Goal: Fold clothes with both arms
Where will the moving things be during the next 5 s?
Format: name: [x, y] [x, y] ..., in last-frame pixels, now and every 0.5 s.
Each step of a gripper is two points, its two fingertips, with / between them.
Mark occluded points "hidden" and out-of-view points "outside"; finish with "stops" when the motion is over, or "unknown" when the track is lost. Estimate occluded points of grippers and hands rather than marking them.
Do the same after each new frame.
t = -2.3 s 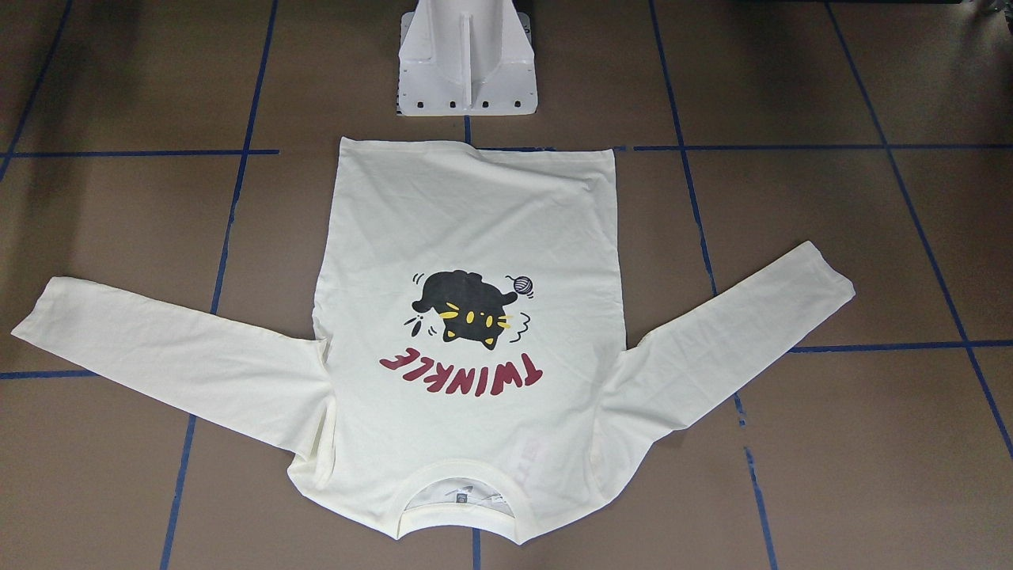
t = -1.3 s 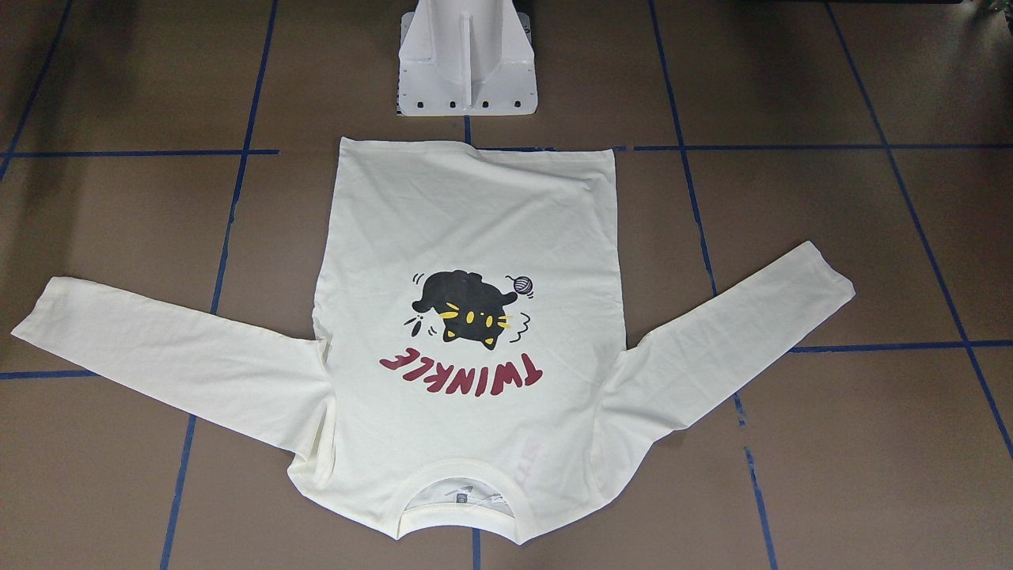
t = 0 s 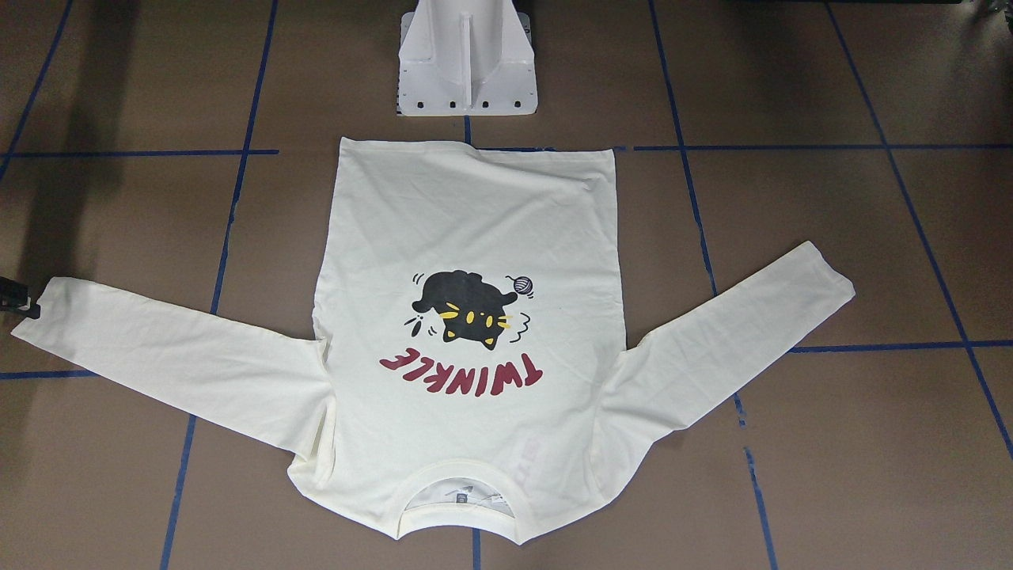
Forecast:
cream long-sleeve shirt with cat print: [461, 337] [461, 337] [461, 337] [465, 337] [478, 338] [494, 339] [501, 338] stops
robot's left gripper: outside outside outside outside outside outside outside outside [1003, 220]/[947, 208] [938, 262]/[886, 260] [900, 286]/[859, 287]
robot's right gripper: [33, 316]/outside [38, 324]/outside [40, 326]/[7, 333] [39, 331]/[38, 331] [177, 296]/[176, 297] [423, 271]/[422, 271] [588, 271]/[587, 271] [617, 273]/[615, 273] [639, 272]/[601, 272] [533, 254]/[474, 253] [390, 236]/[333, 235]

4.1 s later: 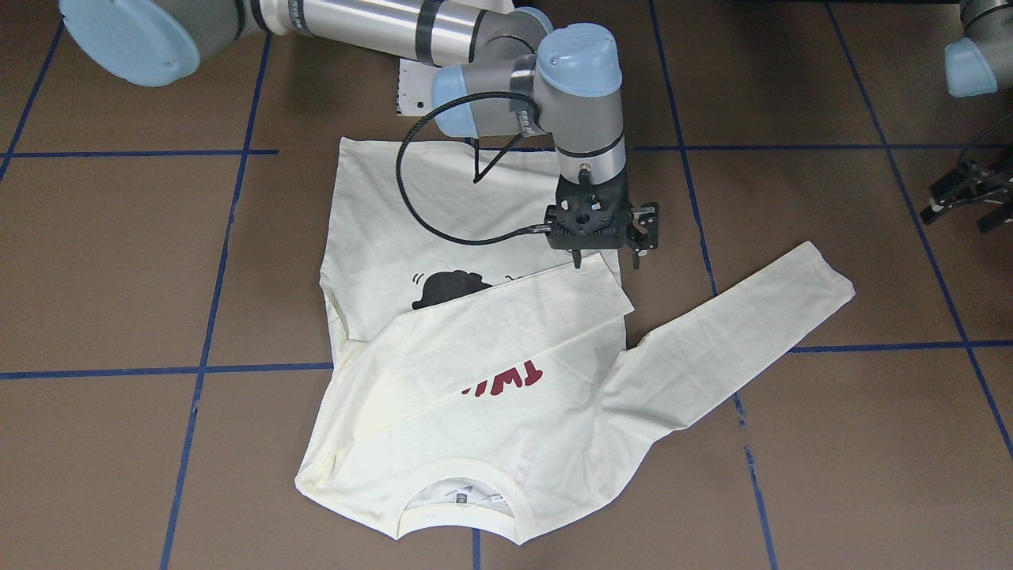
cream long-sleeve shirt with cat print: [506, 337] [506, 337] [506, 337] [506, 337] [506, 337] [506, 338] [500, 339] [484, 337] [470, 336] stops
robot's left gripper: [983, 230]/[929, 220] [930, 272]/[880, 270] [891, 287]/[852, 287] [871, 287]/[835, 286] [859, 287]/[831, 286] [840, 290]/[839, 290] [771, 261]/[771, 261] [574, 247]/[573, 247] [385, 256]/[384, 256] [332, 257]/[331, 257] [318, 266]/[316, 266]
robot's right gripper: [634, 269]/[587, 269] [495, 251]/[437, 249] [374, 234]/[318, 232] [358, 233]/[302, 232] [358, 233]/[302, 231] [359, 231]/[304, 229] [345, 203]/[290, 205] [278, 198]/[221, 202] [144, 198]/[81, 205] [121, 197]/[59, 203] [120, 199]/[58, 204]

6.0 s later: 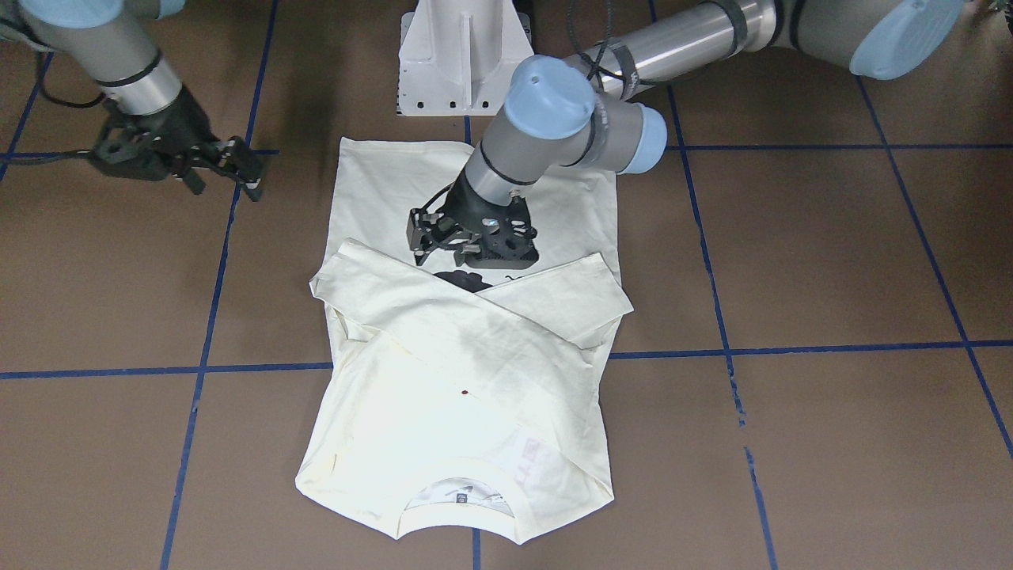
robot's left gripper: [450, 266]/[413, 264] [560, 221]/[527, 215] [574, 217]/[541, 212] [574, 219]/[540, 215] [574, 220]/[541, 215] [579, 207]/[546, 204] [601, 168]/[573, 172] [616, 157]/[590, 163] [618, 156]/[594, 162] [613, 153]/[593, 157] [606, 152]/[598, 154]
robot's right gripper: [254, 199]/[201, 194] [353, 160]/[311, 153] [372, 148]/[337, 140] [368, 155]/[336, 146] [359, 155]/[345, 150] [356, 144]/[354, 144] [347, 137]/[346, 136] stops

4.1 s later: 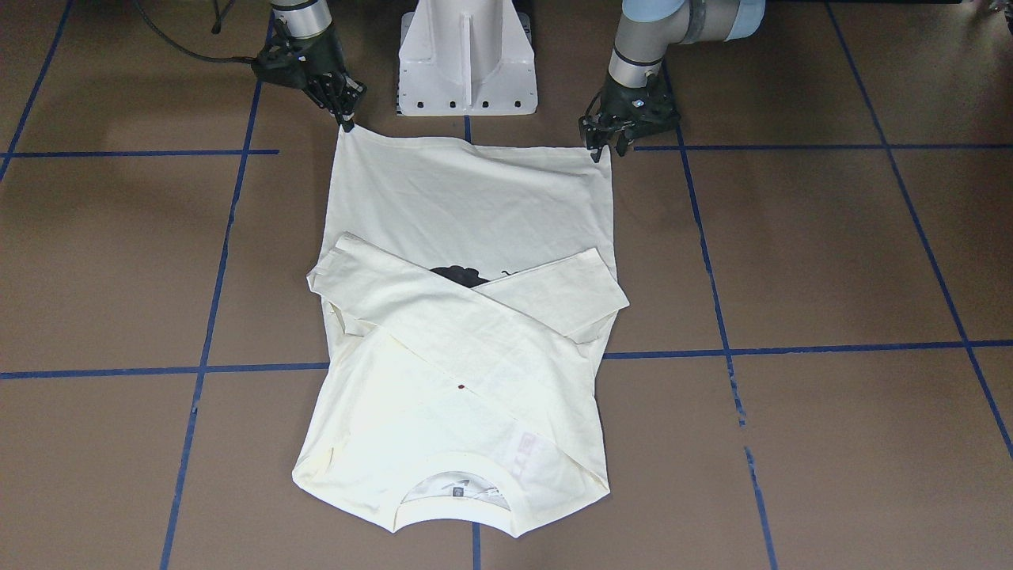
cream long-sleeve shirt with cat print: [464, 329] [464, 329] [464, 329] [467, 312] [472, 290] [473, 316] [474, 338] [478, 354] [480, 365] [480, 373] [479, 374]
robot's left gripper: [618, 155]/[594, 161] [612, 152]/[593, 157] [602, 153]/[601, 153] [596, 121]/[596, 121] [587, 88]/[586, 88] [599, 139]/[599, 139] [639, 239]/[638, 239] [656, 321]/[655, 322] [672, 360]/[672, 360] [678, 371]/[677, 371] [684, 378]/[669, 383]
robot's right gripper: [350, 134]/[349, 133] [350, 133]/[349, 133] [351, 133]/[349, 133] [343, 126]/[342, 126] [337, 110]/[336, 109] [345, 145]/[344, 144] [325, 236]/[324, 236] [322, 339]/[320, 339] [322, 418]/[320, 417] [320, 444]/[318, 444] [331, 444]/[325, 442]

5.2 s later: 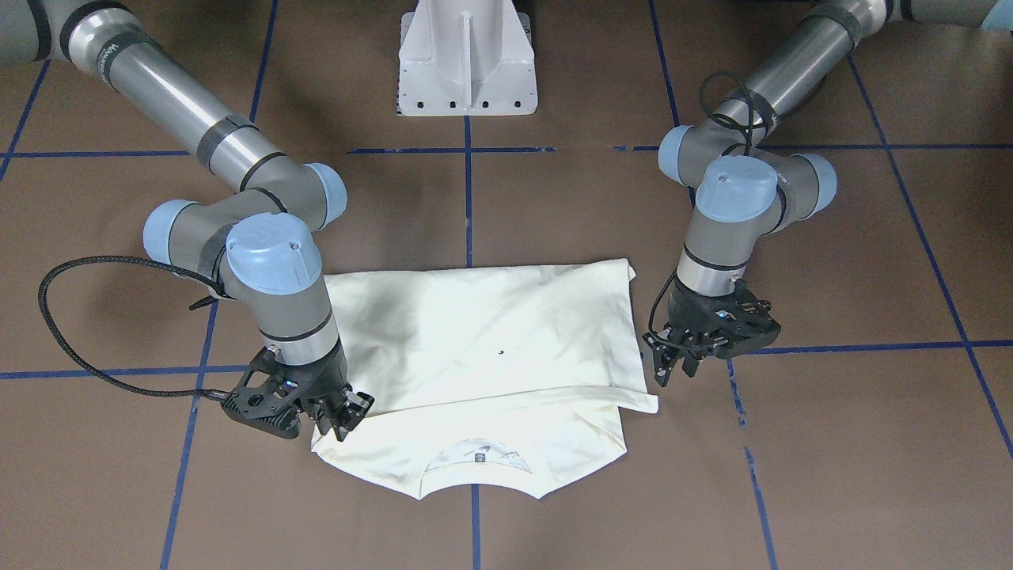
cream long-sleeve shirt with cat print: [478, 374] [478, 374] [478, 374] [478, 374] [446, 332] [410, 284] [394, 258] [392, 246] [390, 233] stops
robot's left gripper: [687, 377]/[661, 386] [701, 386]/[674, 395] [705, 386]/[678, 395] [714, 389]/[687, 398] [721, 393]/[694, 402] [722, 393]/[695, 402] [678, 348]/[649, 354] [607, 261]/[579, 264] [553, 223]/[527, 228] [552, 226]/[527, 233] [552, 231]/[533, 237]
robot's right gripper: [342, 439]/[329, 434] [351, 356]/[327, 349] [334, 299]/[311, 289] [340, 290]/[317, 282] [333, 284]/[327, 281] [319, 182]/[318, 181] [340, 81]/[338, 81] [355, 84]/[324, 76] [343, 123]/[308, 113] [345, 145]/[310, 134] [344, 150]/[309, 138]

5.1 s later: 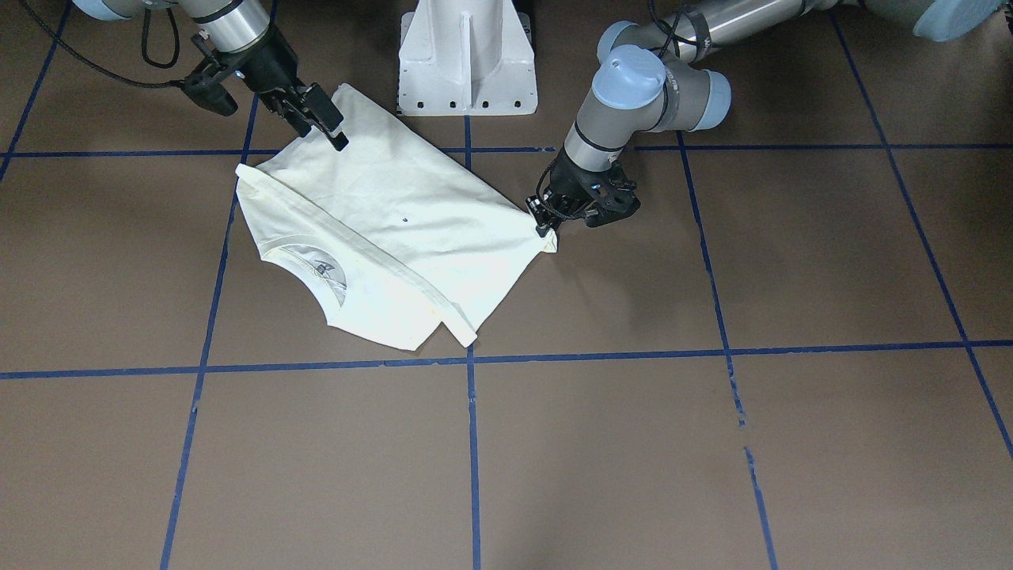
cream long-sleeve shirt with cat print: [389, 226] [428, 270] [467, 314] [473, 323] [478, 332] stops
robot's left gripper: [551, 233]/[537, 237] [584, 279]/[581, 279] [596, 403]/[593, 404] [586, 437]/[573, 441] [623, 335]/[596, 335] [629, 324]/[602, 324] stops
robot's right gripper: [344, 150]/[309, 138] [346, 153]/[311, 141] [364, 158]/[329, 147] [386, 175]/[350, 165] [422, 205]/[372, 200] [436, 224]/[383, 229] [438, 229]/[387, 235] [408, 236]/[356, 243] [368, 224]/[314, 234] [398, 216]/[344, 216] [428, 203]/[388, 193]

